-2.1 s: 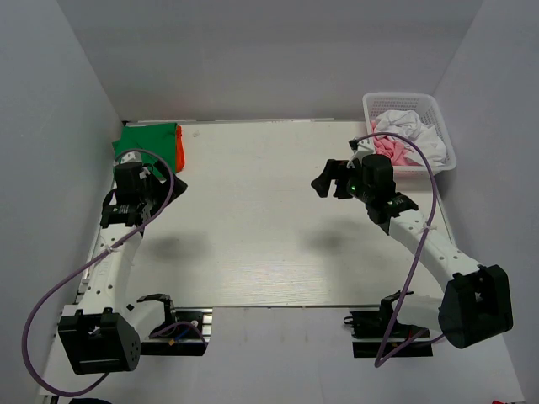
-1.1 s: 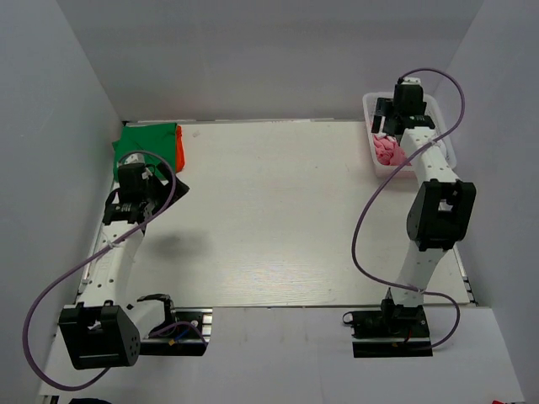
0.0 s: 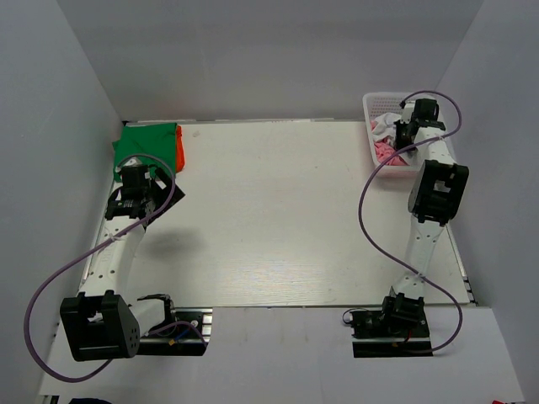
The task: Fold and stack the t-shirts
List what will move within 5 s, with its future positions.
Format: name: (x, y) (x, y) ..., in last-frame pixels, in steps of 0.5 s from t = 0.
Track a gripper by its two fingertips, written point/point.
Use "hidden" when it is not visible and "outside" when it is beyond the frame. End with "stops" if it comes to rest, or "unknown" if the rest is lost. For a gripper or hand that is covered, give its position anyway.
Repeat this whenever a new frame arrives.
white t-shirt: (409, 136) (413, 119) (416, 74) (394, 47) (348, 79) (291, 159) (275, 182) (275, 182) (274, 182) (274, 183) (278, 189)
pink t-shirt: (392, 149) (393, 135) (394, 104) (380, 106) (341, 158) (297, 225) (285, 245) (284, 245) (279, 244) (283, 224) (325, 150)
robot's left gripper: (160, 211)/(181, 194) (157, 209)/(178, 192) (157, 208)/(179, 190) (157, 202)/(178, 185) (157, 198)/(178, 180) (158, 205)/(180, 188) (165, 216)/(186, 199) (169, 217)/(189, 200) (171, 219)/(191, 202) (171, 221)/(191, 203) (168, 203)/(187, 185)
robot's right gripper: (397, 149)/(397, 149) (416, 106)/(417, 106) (425, 39)/(426, 39) outside (346, 3)/(347, 2) (287, 184)/(301, 181) (302, 177)/(324, 171) (286, 242)/(306, 231) (279, 257)/(290, 248) (273, 219)/(273, 219) (335, 102)/(335, 102)

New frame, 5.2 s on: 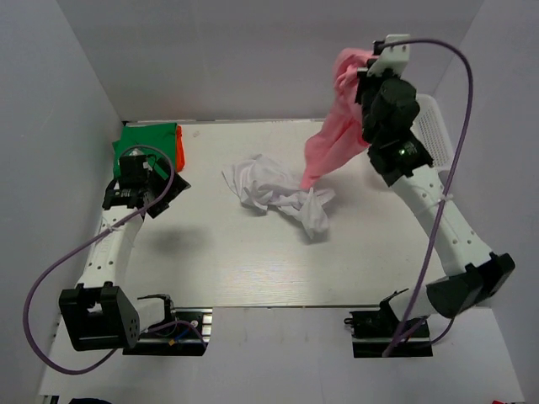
white t-shirt: (280, 191) (280, 192) (280, 193) (280, 193) (281, 193) (281, 190) (276, 165) (276, 177) (286, 210) (296, 216) (296, 215)
pink t-shirt: (341, 122) (397, 110) (407, 126) (404, 141) (404, 141) (404, 141) (404, 141) hidden hidden (404, 141) (404, 141)
robot's left gripper: (169, 204)/(189, 185) (170, 200)/(189, 182) (199, 189)/(221, 177) (233, 191)/(257, 191) (247, 190)/(250, 190) (238, 176)/(238, 176) (188, 124)/(188, 124) (101, 99)/(101, 99) (186, 146)/(196, 143) (179, 180)/(202, 171) (215, 190)/(240, 183)
robot's right gripper: (372, 68)/(372, 68) (424, 50)/(424, 50) (395, 122)/(419, 128) (316, 165)/(340, 162) (288, 203)/(311, 197) (305, 196)/(305, 196) (367, 131)/(367, 131) (465, 104)/(465, 104) (359, 133)/(359, 133) (329, 170)/(354, 168) (324, 207)/(347, 206)

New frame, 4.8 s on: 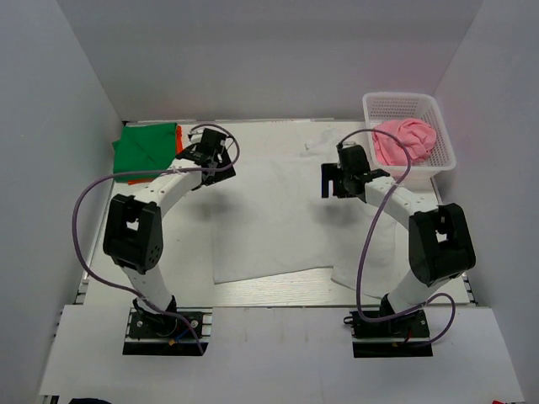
white t-shirt: (296, 215) (296, 214) (282, 190) (275, 187) (275, 187) (275, 187) (275, 187) (273, 183) (271, 176) (269, 170) (269, 168)
robot's left gripper: (201, 184)/(226, 175) (214, 190)/(238, 184) (199, 166)/(220, 158) (178, 182)/(203, 170) (170, 260)/(191, 242) (181, 249)/(188, 242) (186, 241)/(186, 241) (186, 223)/(186, 223) (187, 195)/(187, 195) (175, 187)/(188, 174) (187, 180)/(207, 164)
robot's right gripper: (325, 193)/(349, 192) (317, 209)/(340, 208) (300, 194)/(323, 192) (311, 191)/(336, 190) (329, 242)/(355, 244) (328, 267)/(354, 268) (337, 267)/(337, 267) (325, 234)/(325, 234) (331, 187)/(331, 187) (328, 159)/(334, 160) (317, 174)/(335, 176)

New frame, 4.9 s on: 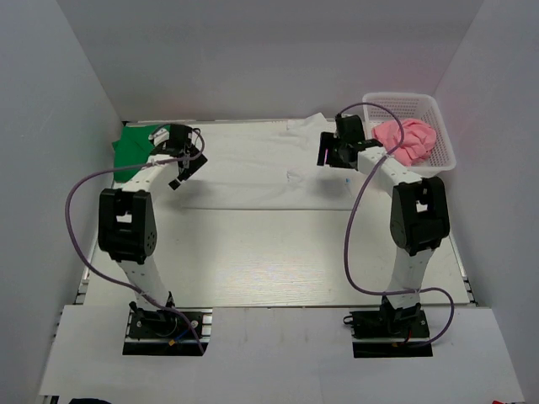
white t-shirt: (269, 168) (269, 168) (271, 210) (271, 219) (271, 221) (271, 221) (271, 220) (270, 226) (269, 233) (269, 238) (269, 238)
robot's left gripper: (180, 182)/(199, 166) (199, 193)/(219, 180) (191, 238)/(211, 222) (180, 199)/(201, 182) (176, 179)/(196, 166) (187, 177)/(191, 174) (188, 177)/(188, 177) (180, 181)/(180, 181) (182, 188)/(182, 188) (164, 246)/(180, 230) (167, 221)/(185, 200)
robot's right gripper: (319, 162)/(337, 164) (315, 190)/(333, 193) (321, 229)/(343, 234) (320, 193)/(343, 197) (317, 152)/(340, 154) (315, 159)/(333, 159) (318, 161)/(318, 161) (328, 174)/(328, 174) (338, 197)/(338, 197) (330, 232)/(347, 232) (316, 224)/(336, 224)

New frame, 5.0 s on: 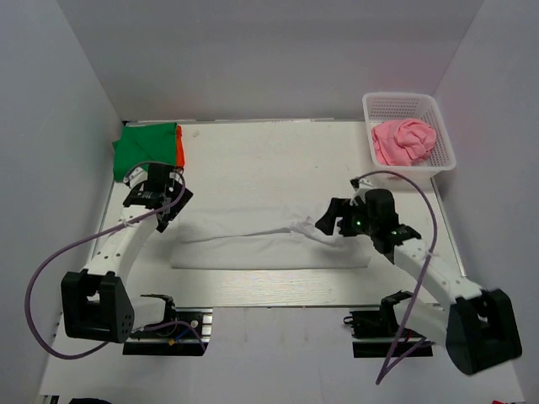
white t-shirt: (269, 238) (269, 238) (265, 241) (265, 241) (265, 241) (265, 242) (264, 239) (266, 217) (268, 209) stops
robot's left gripper: (167, 221)/(185, 200) (178, 242)/(198, 224) (170, 248)/(190, 230) (170, 245)/(190, 227) (170, 245)/(191, 228) (167, 247)/(188, 230) (170, 254)/(190, 236) (190, 267)/(213, 251) (210, 283)/(233, 266) (204, 237)/(231, 226) (219, 248)/(245, 245)
robot's right gripper: (316, 224)/(336, 223) (296, 229)/(314, 227) (305, 273)/(321, 266) (295, 217)/(315, 212) (290, 225)/(308, 222) (296, 266)/(309, 261) (308, 232)/(330, 236) (298, 162)/(317, 167) (297, 153)/(317, 153) (290, 161)/(314, 159) (296, 179)/(319, 178)

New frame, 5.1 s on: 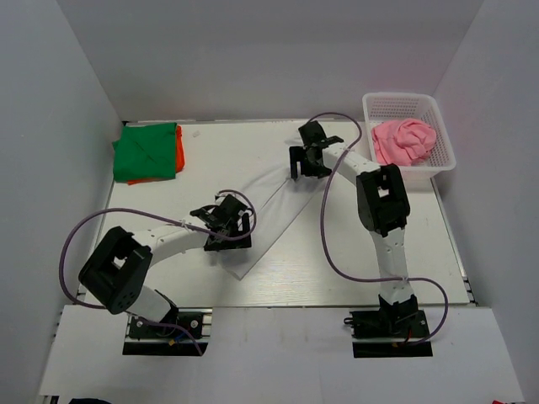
white t-shirt: (271, 206) (279, 196) (281, 202) (281, 202) (281, 202) (281, 202) (281, 198) (280, 182) (280, 174) stops
robot's left gripper: (220, 248)/(246, 246) (275, 257)/(300, 259) (266, 271)/(294, 277) (226, 282)/(254, 282) (240, 273)/(265, 276) (258, 270)/(261, 270) (263, 265)/(263, 265) (261, 213)/(261, 213) (261, 177)/(261, 177) (243, 170)/(259, 168) (216, 177)/(241, 170)
robot's right gripper: (296, 178)/(318, 177) (281, 160)/(301, 155) (280, 156)/(300, 151) (310, 228)/(331, 230) (306, 269)/(325, 273) (313, 270)/(318, 271) (310, 254)/(310, 254) (304, 199)/(304, 199) (302, 171)/(302, 171) (299, 164)/(304, 165) (284, 165)/(303, 167)

